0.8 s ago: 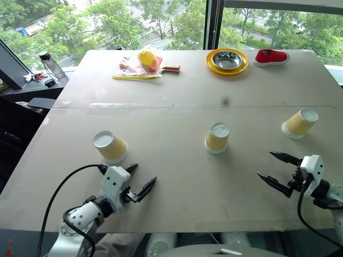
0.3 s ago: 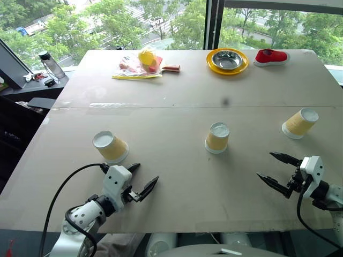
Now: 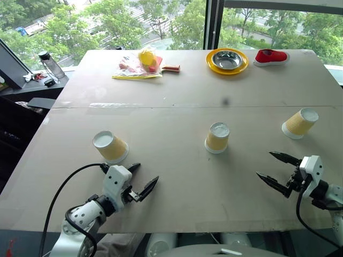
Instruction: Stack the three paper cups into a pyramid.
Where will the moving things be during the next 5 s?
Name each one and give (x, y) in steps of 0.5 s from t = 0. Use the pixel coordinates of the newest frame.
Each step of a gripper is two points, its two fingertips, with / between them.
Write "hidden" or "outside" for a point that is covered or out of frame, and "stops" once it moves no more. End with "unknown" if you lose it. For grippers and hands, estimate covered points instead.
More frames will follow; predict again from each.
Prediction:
yellow paper cup: (217, 138) (217, 138) (212, 135) (203, 128) (195, 122) (188, 118) stops
yellow paper cup: (299, 123) (299, 123) (299, 123) (299, 123) (299, 123) (299, 123) (299, 123) (297, 121) (290, 119) (251, 117) (213, 116)
left gripper: (140, 163)/(159, 176) (155, 151)/(170, 170) (162, 141)/(176, 164) (161, 134)/(176, 156) (156, 128)/(174, 147) (157, 122)/(175, 140) (193, 112)/(208, 134) (208, 107)/(222, 131) (206, 105)/(221, 128) (187, 110)/(205, 130) (168, 117)/(190, 133)
right gripper: (269, 152)/(256, 172) (243, 134)/(229, 153) (225, 122)/(210, 139) (213, 117)/(198, 130) (204, 111)/(190, 124) (209, 108)/(194, 126) (294, 104)/(267, 113) (323, 106)/(293, 108) (310, 108)/(285, 108) (264, 104)/(245, 109) (219, 100)/(204, 112)

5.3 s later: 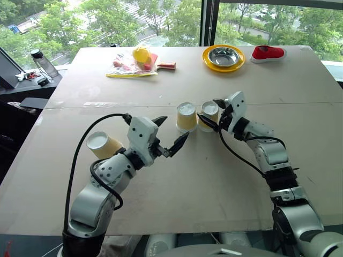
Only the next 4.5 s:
yellow paper cup: (109, 147) (109, 147) (109, 147) (108, 147) (100, 146) (148, 121) (195, 96) (204, 93) stops
left gripper: (167, 116)/(189, 132) (139, 130)/(166, 139) (93, 143)/(127, 139) (83, 141)/(115, 135) (80, 139)/(106, 133) (135, 108)/(156, 111) (190, 76)/(205, 89) (203, 73)/(216, 88) (202, 74)/(215, 93) (186, 69)/(200, 91)
right gripper: (212, 100)/(197, 113) (223, 114)/(212, 133) (230, 132)/(227, 160) (229, 131)/(227, 162) (228, 127)/(225, 158) (240, 119)/(231, 145) (253, 111)/(238, 131) (256, 110)/(239, 127) (256, 108)/(239, 126) (259, 120)/(245, 140)

